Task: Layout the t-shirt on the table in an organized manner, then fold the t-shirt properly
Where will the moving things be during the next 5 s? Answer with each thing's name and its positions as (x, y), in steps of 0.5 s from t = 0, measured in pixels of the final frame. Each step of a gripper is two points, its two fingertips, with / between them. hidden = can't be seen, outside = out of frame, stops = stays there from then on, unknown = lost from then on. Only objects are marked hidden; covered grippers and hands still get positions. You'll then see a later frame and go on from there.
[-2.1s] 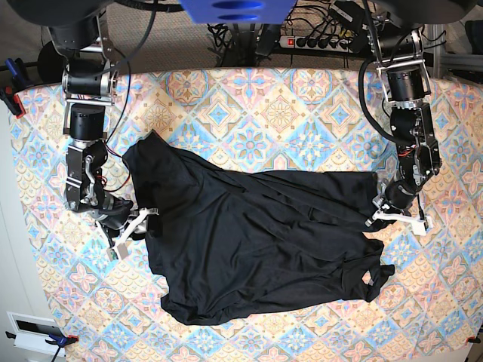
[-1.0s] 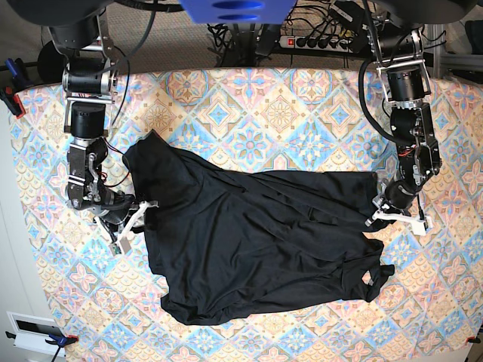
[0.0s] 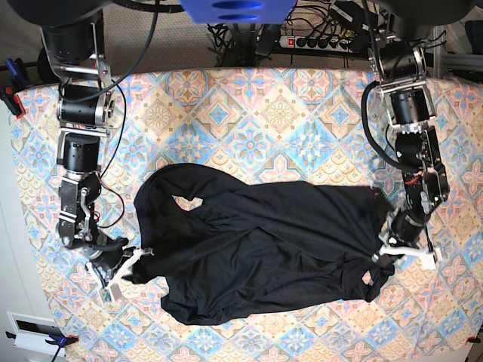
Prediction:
black long-sleeved t-shirt: (251, 246) (256, 251) (266, 263) (263, 266) (258, 265) stops
robot's left gripper: (380, 258)/(379, 258) (386, 275)/(385, 276) (411, 346)/(411, 346) (390, 269)/(390, 270) (392, 240)/(391, 241) (369, 231)/(355, 238) (247, 240)/(230, 228) (272, 231)/(262, 213) (275, 209)/(269, 190) (273, 210)/(276, 192) (291, 219)/(296, 203)
robot's right gripper: (143, 276)/(142, 276) (158, 283)/(158, 283) (153, 315)/(153, 315) (143, 286)/(142, 286) (136, 272)/(135, 272) (128, 261)/(117, 263) (86, 226)/(74, 225) stops

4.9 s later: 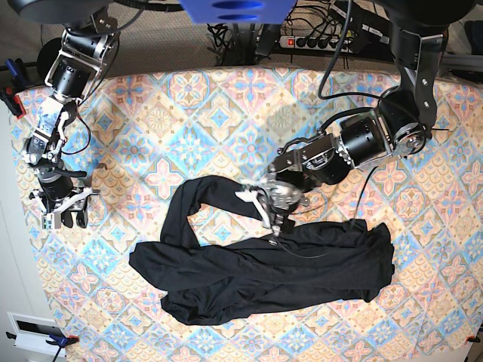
black long-sleeved t-shirt: (258, 264) (258, 264) (257, 262) (255, 251) (253, 236) (253, 226) stops
robot's left gripper: (288, 218)/(293, 201) (294, 211)/(295, 207) (275, 190)/(275, 188) (308, 125)/(308, 124) (338, 80)/(339, 79) (386, 70)/(386, 69) (378, 79)/(378, 77) (376, 83)/(376, 81) (374, 87)/(374, 78) (373, 90)/(372, 79) (373, 94)/(372, 83)
robot's right gripper: (85, 221)/(73, 221) (85, 221)/(74, 221) (85, 220)/(74, 220) (86, 220)/(74, 220) (86, 220)/(75, 220) (86, 216)/(75, 216) (106, 206)/(96, 205) (129, 202)/(117, 199) (154, 206)/(143, 202) (132, 241)/(123, 233) (144, 242)/(139, 231)

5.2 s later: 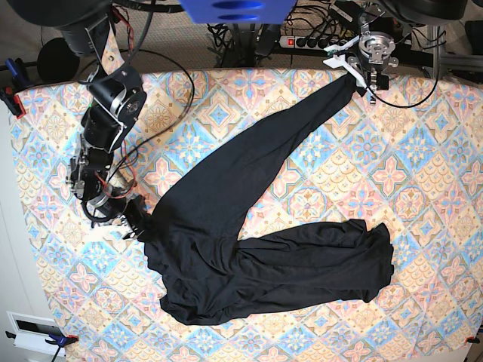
robot's left gripper: (372, 96)/(371, 85) (372, 96)/(372, 85) (372, 96)/(372, 84) (372, 96)/(372, 84) (372, 96)/(372, 84) (372, 97)/(372, 85) (383, 124)/(375, 109) (423, 157)/(394, 144) (422, 146)/(410, 154) (417, 192)/(409, 203) (382, 224)/(375, 237)
robot's right gripper: (150, 238)/(145, 227) (161, 242)/(154, 232) (157, 240)/(151, 230) (137, 239)/(130, 229) (159, 228)/(151, 220) (156, 222)/(156, 221) (159, 221)/(158, 221) stops

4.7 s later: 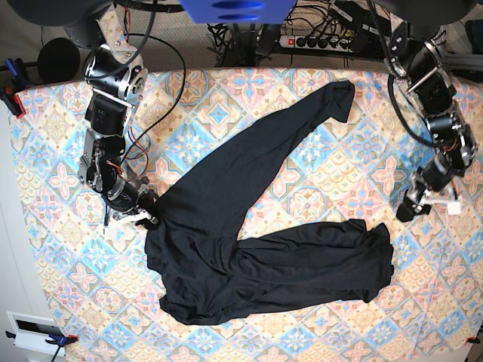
robot's left gripper: (406, 203)/(400, 216) (371, 229)/(363, 242) (379, 231)/(376, 246) (392, 225)/(395, 240) (419, 261)/(399, 263) (418, 246)/(400, 251) (407, 227)/(397, 239) (390, 227)/(394, 242) (421, 262)/(405, 273) (387, 258)/(369, 250) (383, 267)/(364, 259)
robot's right gripper: (159, 218)/(159, 218) (159, 218)/(159, 218) (159, 218)/(159, 218) (165, 218)/(165, 218) (166, 217)/(165, 217) (166, 217)/(166, 217) (166, 211)/(166, 211) stops

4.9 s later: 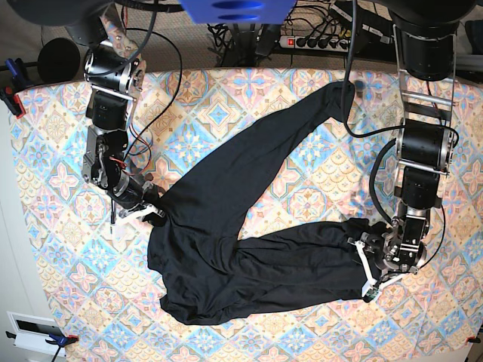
black long-sleeved t-shirt: (254, 224) (254, 224) (254, 224) (254, 224) (252, 224) (250, 225) (249, 221) (250, 215) (252, 208) (252, 204) (251, 201)
robot's left gripper: (381, 262)/(363, 254) (387, 270)/(368, 263) (384, 258)/(365, 251) (383, 252)/(366, 243) (380, 261)/(380, 261) (366, 268)/(366, 268) (374, 228)/(374, 228) (379, 167)/(379, 167) (368, 124)/(368, 124) (381, 107)/(381, 107) (402, 147)/(392, 134)
robot's right gripper: (166, 210)/(166, 210) (166, 210)/(166, 209) (166, 210)/(166, 209) (166, 210)/(166, 209) (166, 209)/(166, 209) (164, 211)/(164, 211) (126, 196)/(126, 196) (110, 188)/(110, 187) (106, 172)/(106, 172) (106, 163)/(106, 163) (95, 159)/(89, 158)

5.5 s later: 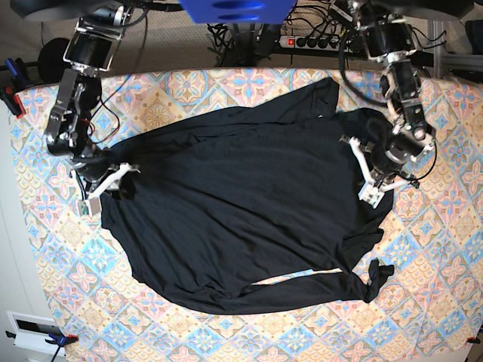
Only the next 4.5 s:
robot's left gripper: (363, 179)/(363, 178) (367, 213)/(363, 212) (339, 244)/(338, 244) (352, 227)/(352, 227) (406, 230)/(406, 230) (331, 247)/(330, 247) (315, 232)/(314, 232) (375, 228)/(375, 228) (428, 223)/(428, 223) (325, 257)/(325, 257)
robot's right gripper: (129, 190)/(121, 189) (196, 190)/(188, 192) (205, 176)/(198, 178) (202, 170)/(198, 171) stops

